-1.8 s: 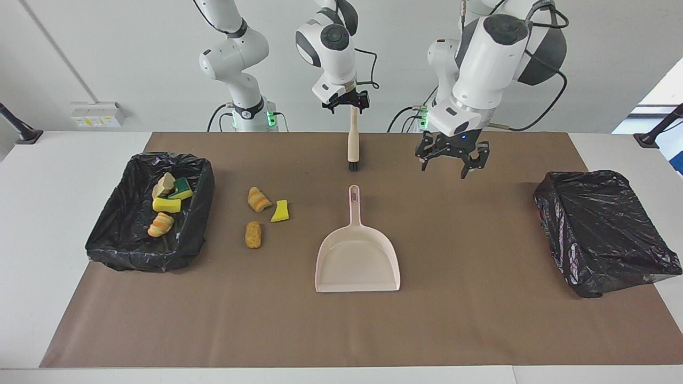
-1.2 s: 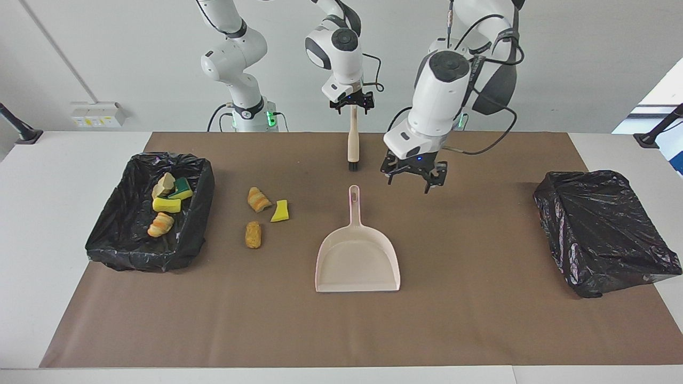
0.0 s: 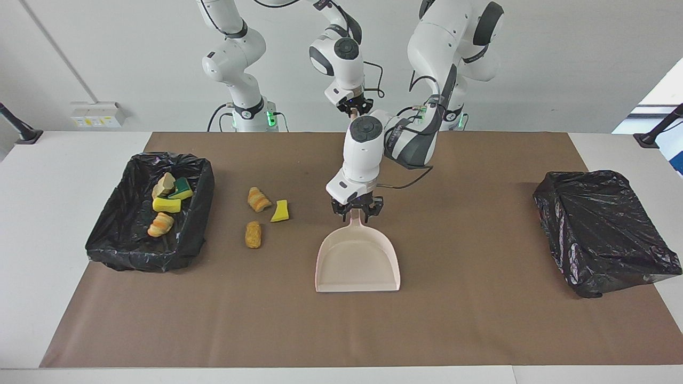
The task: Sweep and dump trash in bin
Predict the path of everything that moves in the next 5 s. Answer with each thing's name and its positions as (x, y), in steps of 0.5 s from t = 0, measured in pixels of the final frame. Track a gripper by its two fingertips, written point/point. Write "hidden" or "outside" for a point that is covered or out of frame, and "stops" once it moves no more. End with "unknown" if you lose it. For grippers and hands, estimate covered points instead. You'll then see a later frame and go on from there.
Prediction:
pink dustpan: (356, 254) (360, 257) (370, 244) (369, 220) (353, 209) (347, 203) (348, 202) (350, 200) (353, 195) stops
beige hand brush: (353, 139) (349, 138) (337, 134) (277, 163) (245, 201) (242, 223) (264, 218) (286, 211) (298, 193) (253, 190) (252, 188)
golden brown nugget: (253, 235) (253, 235) (253, 235) (253, 235) (253, 235) (259, 232) (280, 225) (309, 217) (365, 203) stops
yellow sponge piece: (281, 211) (281, 211) (281, 211) (281, 211) (281, 211) (282, 210) (290, 205) (299, 200) (314, 192) stops
robot's left gripper: (347, 220)/(364, 221) (359, 221)/(369, 222) (393, 202)/(401, 208) (397, 195)/(402, 203) (379, 189)/(382, 197) (375, 189)/(378, 196) (378, 188)/(380, 195) (383, 183)/(385, 191) (384, 182)/(386, 190) stops
robot's right gripper: (352, 116)/(359, 117) (350, 113)/(356, 114) (324, 106)/(331, 107) (274, 127)/(282, 128) (232, 168)/(240, 168) (228, 190)/(237, 189) (266, 182)/(274, 180) (307, 170)/(314, 167) (273, 157)/(281, 155) (236, 153)/(244, 152) (255, 155)/(262, 154)

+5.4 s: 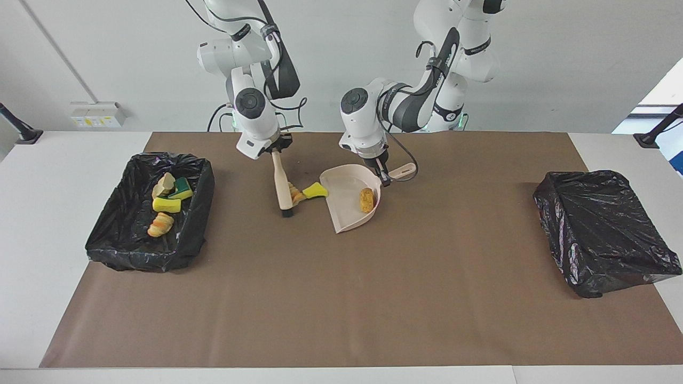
pink dustpan: (353, 194) (354, 194) (364, 200) (403, 197) (499, 186) (547, 187) (618, 189) (661, 185) (668, 176) (648, 179) (603, 194)
beige hand brush: (282, 183) (325, 175) (306, 163) (311, 153) (326, 157) (329, 161) (335, 162) (333, 166) stops
small striped croissant: (295, 195) (344, 196) (352, 201) (390, 197) (486, 187) (532, 189) (600, 192) (585, 194) (577, 194) stops
golden brown nugget: (366, 199) (367, 201) (377, 208) (417, 206) (518, 195) (568, 194) (641, 195) (609, 208) (578, 215) stops
yellow sponge piece: (316, 191) (353, 184) (365, 189) (403, 185) (495, 172) (540, 173) (607, 175) (631, 175) (619, 188) (613, 193) (613, 193)
robot's left gripper: (384, 178)/(387, 184) (384, 179)/(387, 186) (400, 188)/(403, 195) (465, 178)/(469, 186) (555, 167)/(561, 175) (644, 163)/(654, 170) outside outside outside outside (598, 181)/(606, 190)
robot's right gripper: (299, 149)/(306, 147) (318, 146)/(325, 144) (301, 126)/(309, 125) (313, 114)/(321, 114) (325, 128)/(332, 128) (334, 134)/(341, 134) (330, 132)/(337, 132) (329, 136)/(336, 137) (329, 138)/(336, 138) (330, 139)/(337, 139) (325, 140)/(342, 139)

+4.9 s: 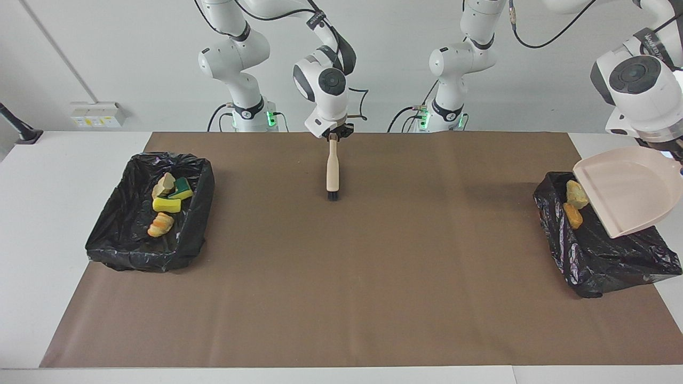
pink dustpan: (632, 187) (530, 214) (454, 239) (397, 254) (376, 254) (357, 258) (340, 262) stops
robot's left gripper: (625, 175)/(633, 184) (523, 198)/(532, 205) (447, 214)/(457, 219) (390, 215)/(400, 217) (348, 226)/(358, 225) (334, 227)/(344, 227) (329, 225)/(349, 226) (375, 199)/(407, 202) (449, 158)/(483, 159) (503, 114)/(541, 117) (516, 113)/(556, 118)
robot's right gripper: (327, 140)/(340, 140) (325, 139)/(349, 138) (313, 136)/(340, 137) (272, 129)/(303, 130) (238, 130)/(271, 129) (189, 130)/(224, 129) (159, 129)/(197, 127) (157, 130)/(195, 129) (148, 121)/(187, 120) stops

